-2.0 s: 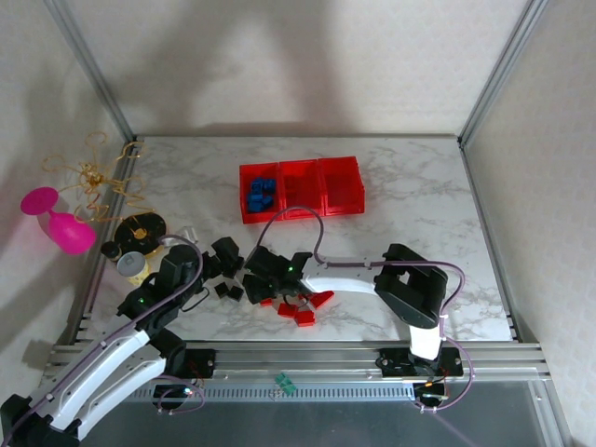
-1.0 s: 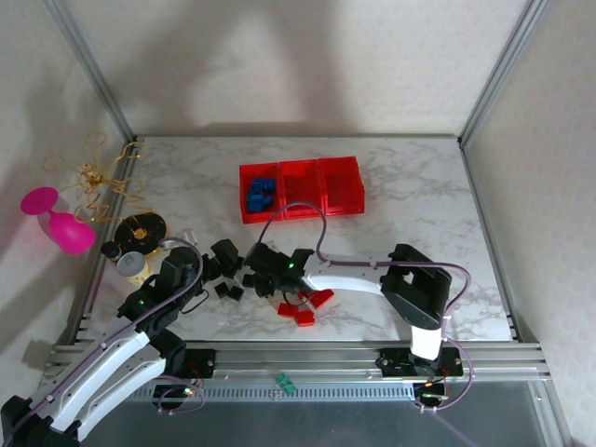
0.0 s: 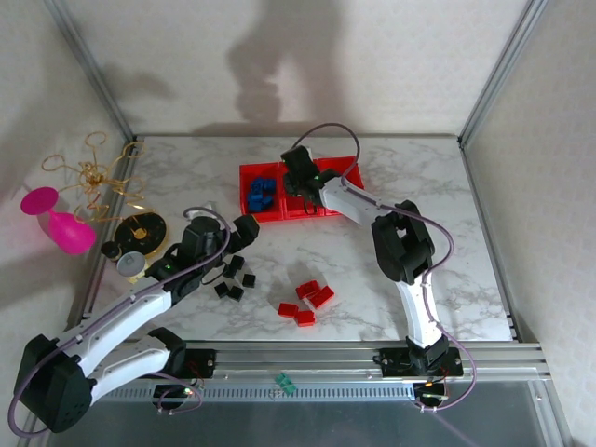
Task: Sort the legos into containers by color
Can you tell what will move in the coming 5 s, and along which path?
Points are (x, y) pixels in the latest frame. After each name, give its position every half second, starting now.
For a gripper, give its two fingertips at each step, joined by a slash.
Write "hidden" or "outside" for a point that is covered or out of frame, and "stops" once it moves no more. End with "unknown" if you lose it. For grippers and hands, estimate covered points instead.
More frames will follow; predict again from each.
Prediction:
red lego brick: (307, 290) (307, 290) (307, 290) (307, 290) hidden hidden hidden hidden hidden hidden (300, 184)
robot's left gripper: (226, 234)/(251, 220) (228, 232)/(254, 219) (222, 239)/(246, 226) (224, 259)/(248, 249) (224, 262)/(248, 252) (225, 265)/(249, 254) (226, 266)/(249, 255) (230, 254)/(255, 244) (238, 236)/(264, 227) stops
robot's right gripper: (292, 182)/(303, 181) (291, 176)/(308, 175) (285, 230)/(307, 225) (292, 280)/(318, 269) (293, 290)/(319, 278) (297, 291)/(316, 282) (296, 286)/(313, 278) (295, 217)/(312, 213) (295, 177)/(312, 175) (292, 174)/(314, 170) (298, 192)/(325, 189)

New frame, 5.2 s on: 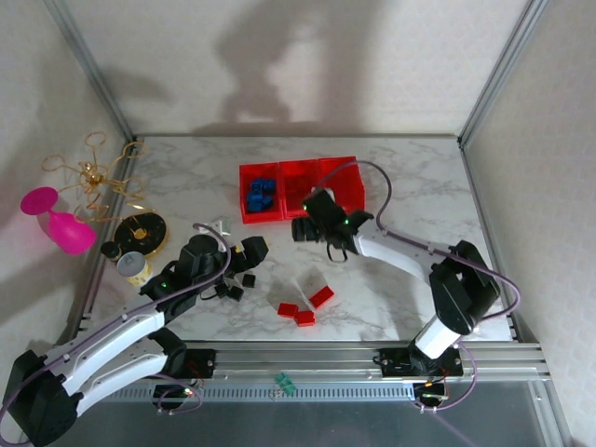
long red lego brick: (321, 297) (321, 297) hidden hidden hidden hidden hidden hidden hidden hidden (299, 192)
robot's left gripper: (239, 248)/(264, 240) (238, 264)/(262, 258) (239, 268)/(264, 262) (239, 270)/(264, 263) (238, 268)/(263, 261) (238, 246)/(265, 239) (236, 236)/(262, 227) (238, 239)/(264, 232) (229, 253)/(255, 245) (222, 262)/(248, 253) (220, 264)/(246, 255)
robot's right gripper: (300, 228)/(328, 226) (304, 290)/(336, 294) (309, 297)/(333, 302) (309, 293)/(322, 295) (312, 274)/(321, 275) (301, 209)/(310, 209) (296, 181)/(312, 182) (291, 204)/(312, 202) (280, 282)/(301, 268) (280, 313)/(295, 294) (283, 318)/(294, 302)

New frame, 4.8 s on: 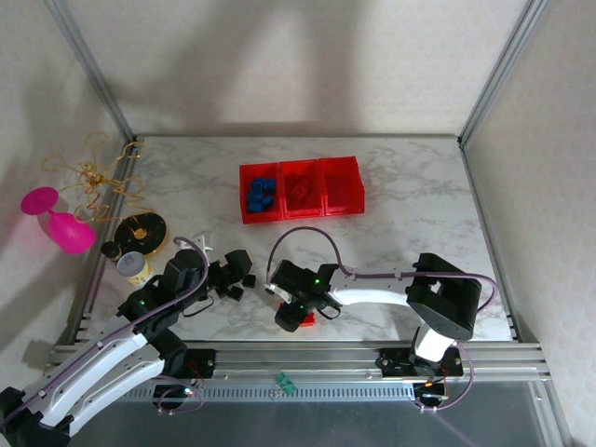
red lego brick: (288, 310) hidden hidden hidden hidden (293, 201) stops
robot's left gripper: (221, 264)/(247, 255) (220, 264)/(246, 255) (220, 261)/(246, 252) (231, 243)/(258, 234) (234, 237)/(261, 228) (234, 239)/(259, 231) (226, 262)/(251, 253) (223, 265)/(249, 255) (223, 266)/(248, 256) (223, 257)/(249, 247) (230, 238)/(257, 228)
robot's right gripper: (284, 321)/(297, 303) (283, 313)/(290, 303) (276, 266)/(284, 260) (289, 193)/(297, 191) (288, 177)/(306, 174) (289, 222)/(312, 217) (293, 294)/(321, 289) (295, 316)/(316, 313) (299, 314)/(313, 312) (300, 245)/(314, 245) (299, 181)/(312, 180)

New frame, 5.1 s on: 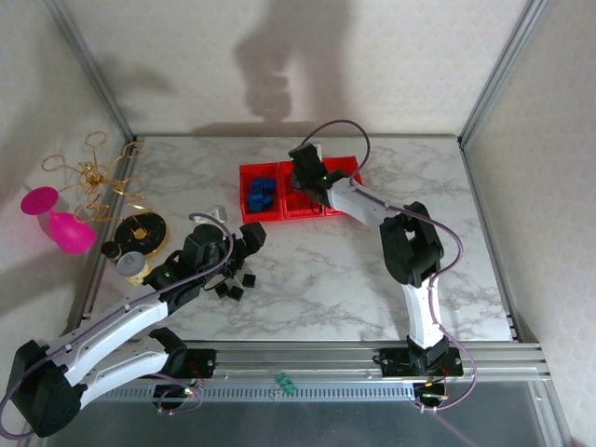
robot's left gripper: (232, 236)/(259, 226) (233, 233)/(260, 223) (223, 234)/(250, 224) (205, 250)/(231, 238) (197, 257)/(223, 243) (197, 258)/(222, 244) (197, 258)/(222, 244) (213, 250)/(238, 238) (234, 239)/(260, 230) (236, 237)/(262, 229) (215, 243)/(241, 233)
robot's right gripper: (300, 176)/(312, 175) (292, 165)/(311, 163) (269, 201)/(293, 194) (255, 262)/(279, 251) (238, 278)/(264, 271) (254, 277)/(271, 274) (258, 276)/(268, 273) (299, 222)/(308, 222) (338, 178)/(347, 179) (331, 170)/(347, 171) (275, 221)/(296, 217)

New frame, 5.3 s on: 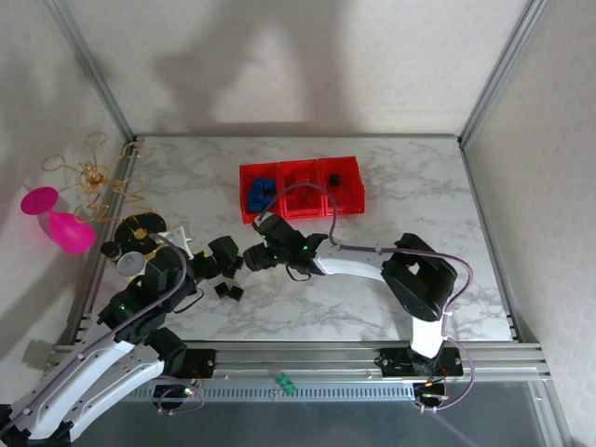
black lego brick: (237, 263) (237, 263) hidden hidden hidden hidden hidden hidden (341, 185) stops
robot's left gripper: (206, 251)/(232, 239) (198, 254)/(225, 241) (194, 255)/(221, 241) (194, 255)/(221, 241) (202, 251)/(228, 237) (227, 242)/(253, 232) (233, 238)/(259, 229) (224, 239)/(251, 230) (198, 251)/(224, 238) (187, 254)/(212, 239) (184, 254)/(210, 238)
robot's right gripper: (250, 256)/(270, 246) (242, 275)/(259, 260) (232, 270)/(247, 254) (236, 265)/(243, 257) (257, 238)/(264, 233) (333, 187)/(343, 187) (334, 172)/(347, 172) (311, 184)/(330, 183) (241, 254)/(260, 244) (212, 271)/(231, 255) (220, 270)/(233, 259)

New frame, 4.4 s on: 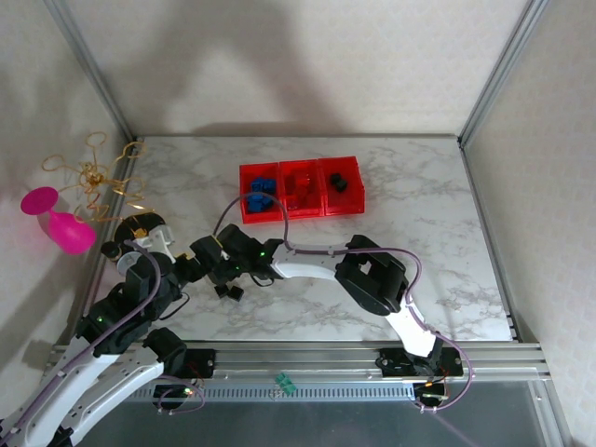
robot's left gripper: (188, 253)/(214, 238) (184, 254)/(210, 238) (184, 254)/(210, 238) (206, 243)/(232, 230) (236, 232)/(262, 223) (238, 231)/(264, 224) (223, 238)/(249, 229) (198, 252)/(224, 239) (187, 257)/(212, 242) stops
robot's right gripper: (213, 272)/(232, 257) (218, 272)/(232, 259) (226, 267)/(234, 261) (284, 214)/(294, 212) (340, 178)/(350, 179) (335, 168)/(350, 169) (289, 210)/(309, 205) (242, 292)/(260, 276) (226, 302)/(243, 283) (233, 298)/(243, 286) (238, 291)/(246, 284)

